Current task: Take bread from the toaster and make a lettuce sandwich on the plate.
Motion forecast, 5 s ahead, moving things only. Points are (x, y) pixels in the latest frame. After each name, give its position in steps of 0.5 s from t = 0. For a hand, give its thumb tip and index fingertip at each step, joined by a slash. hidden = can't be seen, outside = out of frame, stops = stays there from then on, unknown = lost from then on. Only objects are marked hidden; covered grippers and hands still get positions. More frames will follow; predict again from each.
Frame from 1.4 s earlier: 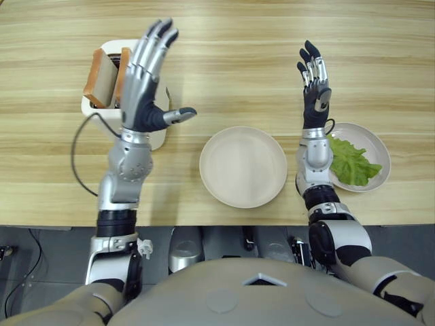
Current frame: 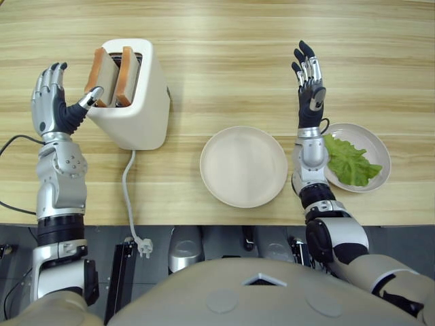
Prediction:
slice of white bread: (105, 80) (105, 80) (106, 77) (84, 40) (80, 14) (159, 52) (255, 134) (253, 173) (249, 165) stops
left robot hand: (102, 89)/(65, 64) (113, 94)/(88, 75) (105, 89)/(91, 74) (71, 50)/(55, 31) (59, 16)/(41, 3) (139, 44)/(125, 35) (239, 123)/(239, 104) (245, 160)/(245, 147) (232, 133)/(237, 118) (226, 131)/(232, 112) (221, 128)/(227, 105)
right robot hand: (321, 90)/(302, 41) (319, 90)/(300, 41) (313, 92)/(293, 46) (308, 93)/(289, 47) (316, 88)/(300, 39) (362, 77)/(358, 18) (403, 75)/(413, 10) (395, 81)/(406, 20) (394, 86)/(405, 27) (371, 123)/(383, 72) (348, 159)/(361, 117)

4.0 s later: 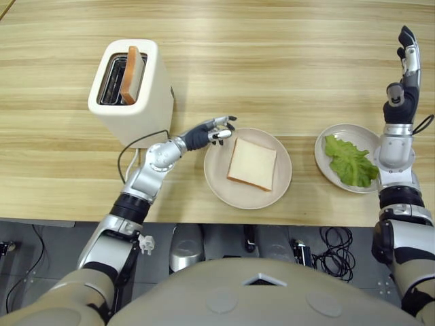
green lettuce leaf: (351, 162) (349, 160) (348, 158) (347, 156) (355, 156) (352, 159) (351, 161) (350, 159) (355, 157) (352, 154) (312, 151)
left robot hand: (232, 133)/(237, 118) (226, 131)/(232, 112) (221, 128)/(227, 105) (220, 128)/(226, 104) (219, 128)/(226, 105) (219, 127)/(225, 105) (220, 126)/(226, 103) (220, 126)/(226, 104) (220, 127)/(226, 106) (219, 128)/(225, 106) (214, 124)/(219, 103)
right robot hand: (394, 86)/(405, 27) (371, 123)/(383, 72) (348, 159)/(361, 117) (344, 169)/(355, 143) (356, 161)/(359, 148) (352, 151)/(353, 141) (345, 138)/(344, 128) (351, 161)/(366, 132) (363, 165)/(373, 142) (364, 161)/(366, 150) (325, 152)/(325, 141)

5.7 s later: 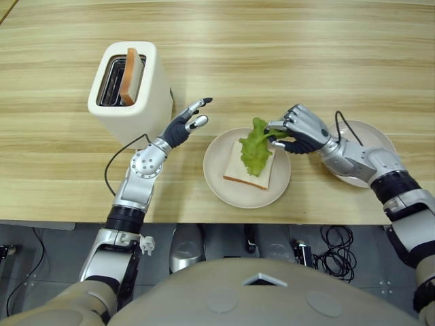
slice of white bread: (133, 77) (133, 77) (133, 77) (133, 77) (133, 77) (133, 77) (133, 77) (133, 75) (131, 65) (181, 65) (240, 105)
green lettuce leaf: (257, 146) (253, 155) (248, 165) (246, 168) stops
left robot hand: (207, 119)/(212, 99) (206, 120)/(211, 102) (206, 122)/(211, 104) (206, 123)/(211, 106) (192, 109)/(184, 72) (173, 91)/(149, 29) (154, 94)/(124, 54) (138, 89)/(117, 68) (130, 71)/(114, 57) (169, 56)/(158, 40) (224, 83)/(220, 69)
right robot hand: (270, 139)/(266, 128) (265, 146)/(261, 135) (261, 153)/(256, 143) (262, 160)/(250, 127) (272, 148)/(264, 104) (283, 132)/(282, 82) (286, 131)/(286, 80) (286, 132)/(288, 82) (285, 133)/(288, 84) (295, 136)/(298, 75) (299, 162)/(289, 94)

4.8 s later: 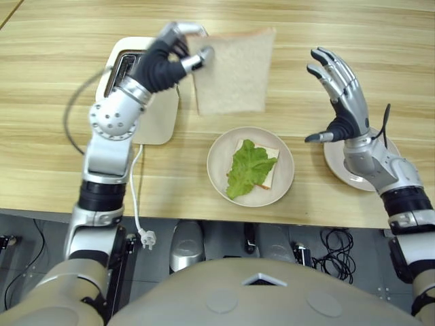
slice of white bread: (252, 165) (252, 165) (252, 165) (252, 165) (260, 162) (267, 159) (268, 159) (268, 159) (268, 159) (266, 137) (265, 114)
slice of white bread: (231, 72) (252, 156) (256, 157) (256, 159) (264, 158) (269, 156) (270, 153) (270, 153) (270, 153) (268, 132) (266, 110)
green lettuce leaf: (248, 168) (248, 168) (248, 168) (248, 169) (256, 167) (262, 165) (263, 166) (263, 166) (263, 166) (260, 141) (257, 118)
large beige plate: (249, 166) (249, 166) (249, 166) (249, 166) (256, 163) (261, 161) (263, 162) (263, 162) (263, 162) (261, 137) (259, 115)
left robot hand: (211, 50)/(205, 33) (244, 131)/(243, 123) (249, 134)/(246, 126) (249, 139)/(242, 129) (252, 114)/(250, 94) (253, 98)/(256, 76) (250, 101)/(259, 86) (220, 184)/(228, 179) (215, 211)/(222, 207) (227, 181)/(232, 177) (228, 148)/(230, 142)
right robot hand: (305, 139)/(308, 67) (291, 195)/(262, 134) (281, 211)/(247, 164) (279, 210)/(247, 170) (282, 201)/(256, 167) (288, 174)/(271, 150) (294, 135)/(286, 125) (314, 171)/(306, 164) (312, 220)/(302, 217) (281, 194)/(273, 190) (279, 153)/(272, 149)

